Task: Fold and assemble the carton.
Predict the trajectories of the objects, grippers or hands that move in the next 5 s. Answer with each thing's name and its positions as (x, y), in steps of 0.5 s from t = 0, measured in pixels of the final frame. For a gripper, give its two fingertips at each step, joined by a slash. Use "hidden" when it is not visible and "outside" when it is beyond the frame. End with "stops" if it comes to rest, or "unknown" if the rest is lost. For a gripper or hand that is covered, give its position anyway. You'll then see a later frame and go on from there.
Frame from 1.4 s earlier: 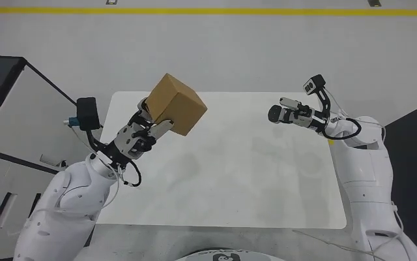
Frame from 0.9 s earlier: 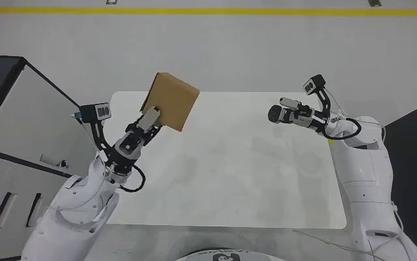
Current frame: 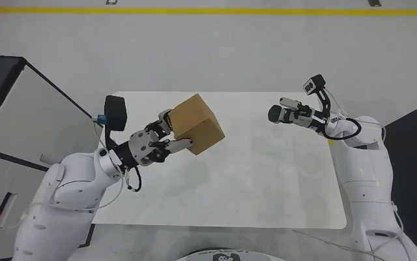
brown cardboard carton: (196, 124) (201, 125) (200, 140) (200, 154) (204, 162) (209, 164) (214, 162) (216, 159) (216, 152) stops
robot's left gripper: (181, 116)/(191, 139) (191, 115)/(201, 141) (189, 128)/(195, 153) (190, 137)/(195, 159) (200, 153)/(203, 174) (201, 155)/(204, 176) (209, 150)/(211, 170) (210, 149)/(212, 169) (211, 139)/(213, 159) (209, 143)/(211, 162) (210, 144)/(212, 163)

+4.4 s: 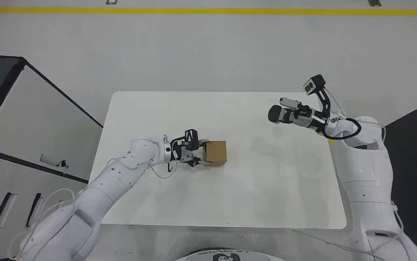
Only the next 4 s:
robot's left gripper: (209, 143)/(211, 162) (211, 144)/(212, 163) (207, 139)/(209, 167) (196, 125)/(201, 159) (183, 118)/(188, 156) (161, 117)/(168, 161) (155, 119)/(163, 164) stops

